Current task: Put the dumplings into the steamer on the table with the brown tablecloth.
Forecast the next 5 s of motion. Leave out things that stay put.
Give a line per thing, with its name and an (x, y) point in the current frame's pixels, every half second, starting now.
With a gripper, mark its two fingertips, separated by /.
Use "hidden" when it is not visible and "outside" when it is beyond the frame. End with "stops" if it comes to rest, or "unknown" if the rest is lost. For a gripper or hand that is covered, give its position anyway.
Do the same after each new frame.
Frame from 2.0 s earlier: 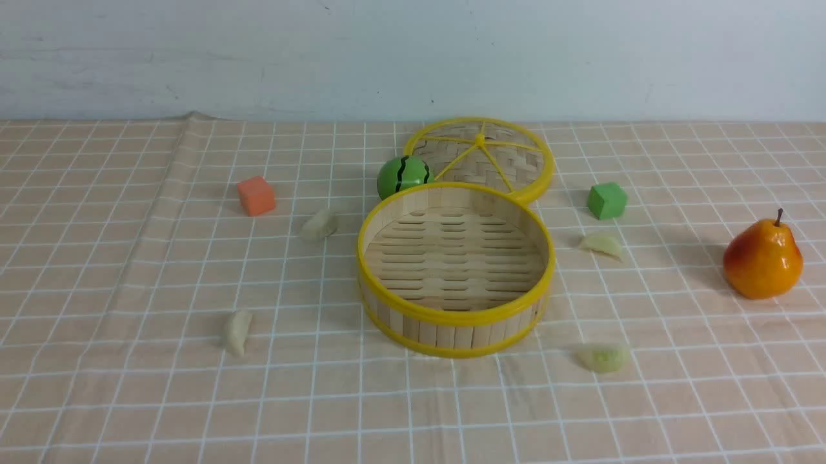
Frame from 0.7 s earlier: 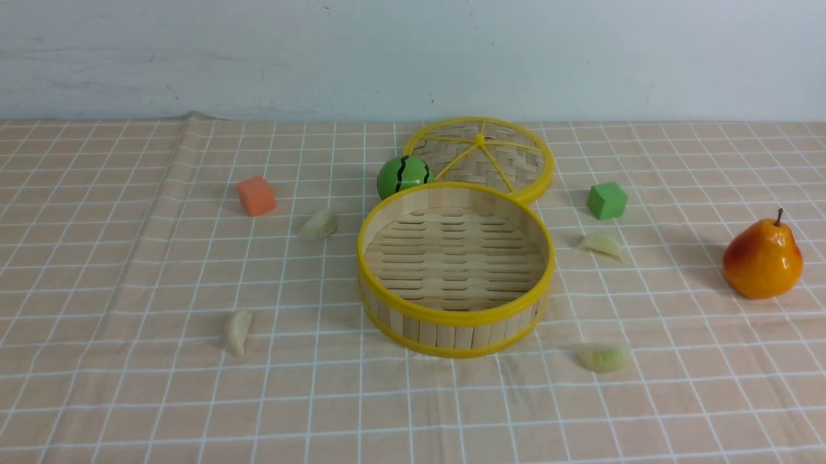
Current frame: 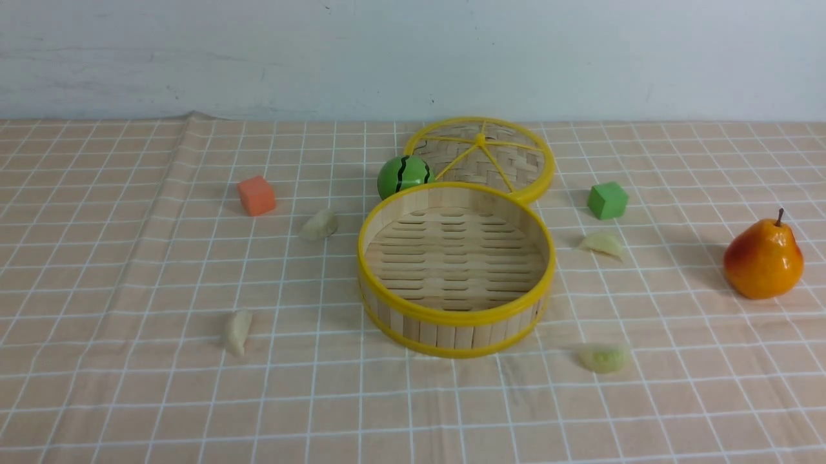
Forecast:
plump white dumpling: (320, 226) (320, 226) (320, 226) (320, 226) (320, 226) (320, 226) (320, 216) (348, 224) (384, 237) (408, 244) (414, 244)
robot's left gripper: outside outside outside (180, 219)/(180, 219) (309, 193)/(323, 193) (306, 210)/(345, 211) (314, 223)/(342, 218) (316, 187)/(347, 185) (396, 244)/(426, 250) (359, 183)/(408, 190) (203, 204)/(256, 212)
robot's right gripper: outside outside outside outside (720, 408)/(722, 408) (708, 402)/(710, 401) (698, 406)/(701, 404) (694, 401)/(699, 399) (685, 397)/(690, 395) (682, 393)/(687, 392) (673, 392)/(679, 390)

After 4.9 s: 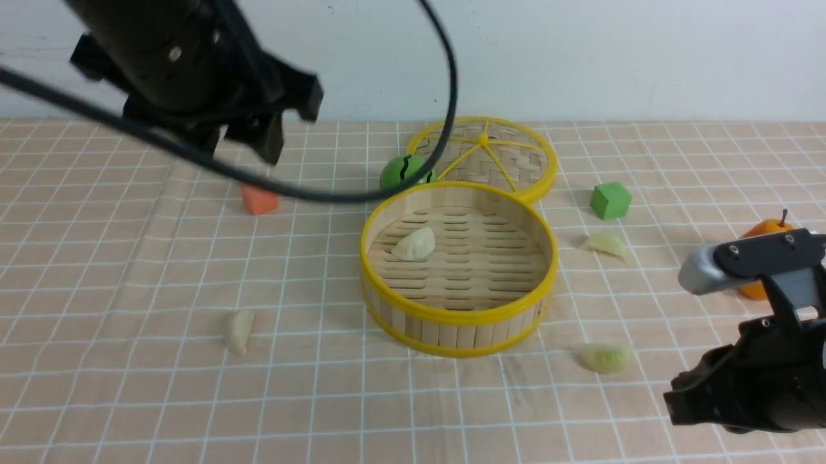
slim white dumpling: (239, 331) (236, 337) (298, 274) hidden hidden (425, 287) stops
pale green crescent dumpling: (603, 245) (603, 245) (603, 245) (603, 245) (603, 245) (603, 245) (605, 246) (606, 247) (603, 249) (489, 223) (474, 233)
robot's left gripper: (222, 137)/(278, 147) (203, 326)/(244, 324) (258, 304)/(281, 303) (412, 267)/(434, 271) (351, 173)/(407, 188) (138, 162)/(195, 181) outside outside outside stops
robot's right gripper: (675, 392)/(681, 390) (670, 391)/(677, 389) (660, 398)/(667, 397) (659, 397)/(666, 395) (657, 391)/(666, 389) (641, 354)/(657, 348) (614, 225)/(655, 218) (585, 251)/(617, 242) (598, 230)/(614, 223) (486, 214)/(502, 207) (476, 233)/(517, 214)

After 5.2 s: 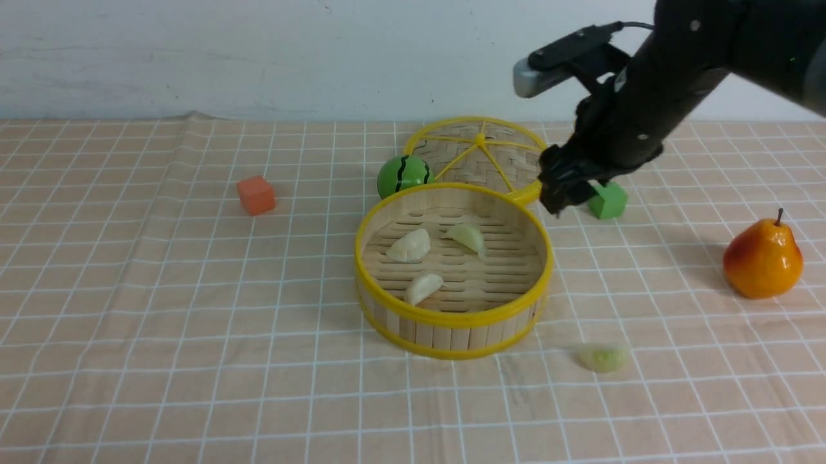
plump green dumpling: (604, 358) (604, 358) (596, 353) (505, 293) (459, 272) stops
robot's right gripper: (543, 205)/(588, 179) (582, 344)/(623, 319) (590, 392)/(607, 382) (480, 302)/(493, 297) (446, 290)/(465, 274) (559, 204)/(590, 180) (777, 192)/(778, 191) (804, 321)/(805, 320) outside outside outside

